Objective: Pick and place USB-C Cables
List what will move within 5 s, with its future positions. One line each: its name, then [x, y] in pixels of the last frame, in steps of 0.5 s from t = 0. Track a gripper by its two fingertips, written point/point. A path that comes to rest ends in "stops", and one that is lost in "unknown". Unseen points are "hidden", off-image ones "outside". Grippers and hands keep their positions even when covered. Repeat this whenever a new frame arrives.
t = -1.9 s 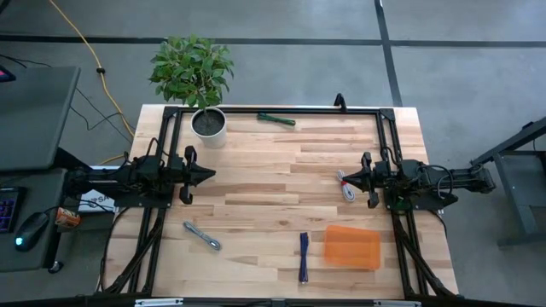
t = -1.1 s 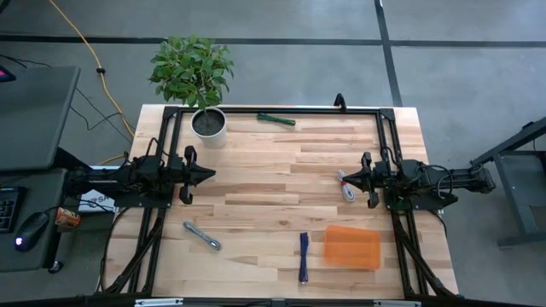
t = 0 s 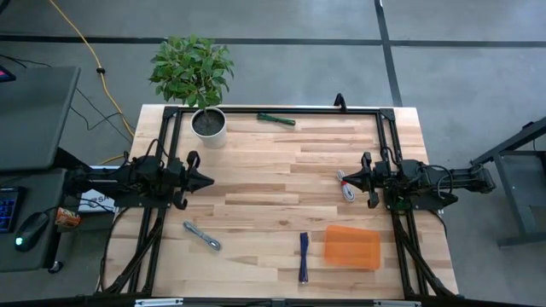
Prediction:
gray bundled cable: [202, 236] [202, 236] [202, 236] [202, 236] [202, 236] [202, 236] [216, 220] [257, 205] [269, 181] [268, 173] [277, 172]
robot's left gripper: [213, 183]/[213, 183] [213, 179]/[212, 181] [207, 174]/[201, 189] [222, 202]/[216, 217] [213, 232]/[208, 246] [208, 230]/[203, 243] [214, 223]/[214, 224] [261, 207]/[261, 207] [269, 179]/[269, 179] [269, 176]/[269, 176] [287, 172]/[287, 172]
robot's right gripper: [343, 179]/[343, 179] [343, 179]/[343, 179] [343, 179]/[343, 179] [343, 179]/[343, 179] [343, 179]/[343, 179] [343, 179]/[343, 179] [343, 179]/[343, 179] [343, 179]/[343, 179] [342, 178]/[342, 178] [342, 175]/[342, 175] [334, 180]/[334, 170]

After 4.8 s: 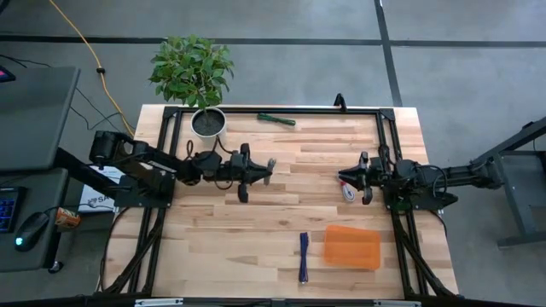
gray bundled cable: [270, 171] [288, 173] [306, 174] [306, 175] [306, 175] [317, 168] [327, 172] [333, 202] [342, 233] [348, 243] [347, 245]
robot's left gripper: [273, 172]/[273, 172] [306, 176]/[306, 176] [310, 174]/[310, 174] [310, 176]/[310, 176] [310, 174]/[309, 178] [294, 161]/[293, 175] [268, 152]/[267, 166] stops
robot's right gripper: [338, 177]/[338, 173] [327, 180]/[328, 167] [305, 188]/[305, 173] [296, 186]/[297, 174] [297, 181]/[297, 180] [312, 176]/[312, 176] [325, 178]/[326, 177] [329, 209]/[329, 208] [359, 246]/[359, 245] [357, 249]/[357, 249] [359, 253]/[359, 252]

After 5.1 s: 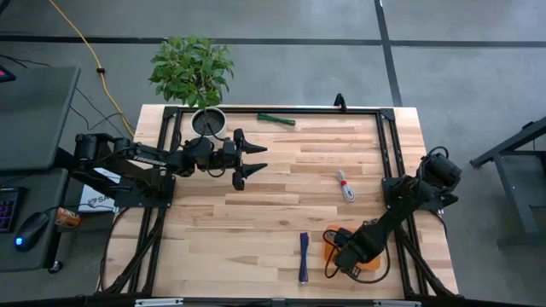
robot's right gripper: [358, 254]/[358, 253] [356, 254]/[358, 250] [363, 251]/[366, 242] [344, 216]/[347, 207] [331, 177]/[336, 172] [311, 176]/[312, 168] [311, 168]/[311, 160] [312, 168]/[314, 161] [345, 181]/[350, 177] [341, 184]/[346, 180] [342, 184]/[346, 180]

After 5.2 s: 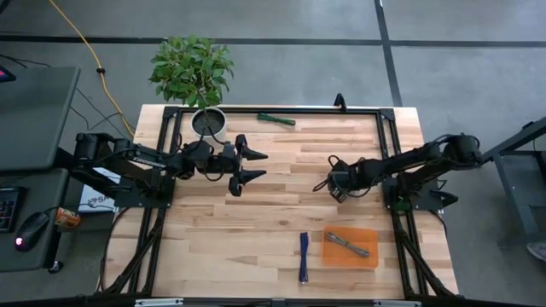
white cable with red tie: [344, 184] [334, 207] [346, 240] hidden hidden hidden [352, 254] stops
robot's left gripper: [268, 157]/[267, 171] [268, 157]/[267, 171] [268, 155]/[267, 169] [268, 155]/[267, 169] [268, 155]/[267, 169] [268, 155]/[267, 169] [268, 158]/[268, 171] [268, 158]/[268, 172] [275, 147]/[278, 160] [275, 114]/[282, 123] [271, 108]/[276, 116]
robot's right gripper: [343, 181]/[343, 180] [330, 209]/[330, 208] [344, 242]/[344, 241] [347, 247]/[348, 246] [347, 250]/[349, 243] [341, 232]/[343, 222] [328, 184]/[333, 175] [317, 187]/[317, 177] [316, 174]/[318, 165] stops

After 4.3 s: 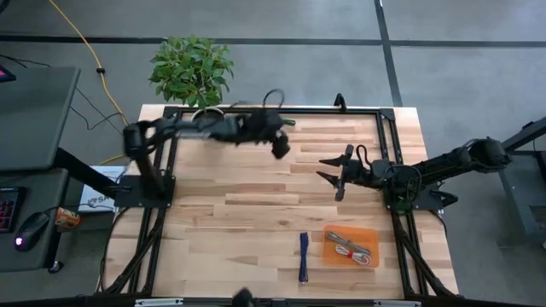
green bundled cable: [276, 119] [276, 119] [276, 119] [276, 119] [276, 120] [279, 122] [294, 128] [298, 138] [286, 154] [276, 168] [277, 174]
robot's left gripper: [280, 127]/[286, 137] [273, 112]/[279, 120] [271, 110]/[276, 118] [283, 114]/[286, 123] [276, 118]/[279, 128] [275, 122]/[275, 125] [287, 118]/[287, 118] [311, 146]/[311, 146] [300, 157]/[300, 157] [279, 167]/[279, 167] [279, 177]/[279, 177]
robot's right gripper: [316, 172]/[318, 162] [316, 174]/[318, 165] [316, 172]/[319, 163] [317, 169]/[320, 160] [317, 169]/[320, 160] [317, 169]/[320, 160] [317, 169]/[320, 160] [317, 169]/[320, 160] [316, 176]/[318, 166] [303, 182]/[303, 172] [280, 188]/[279, 177]

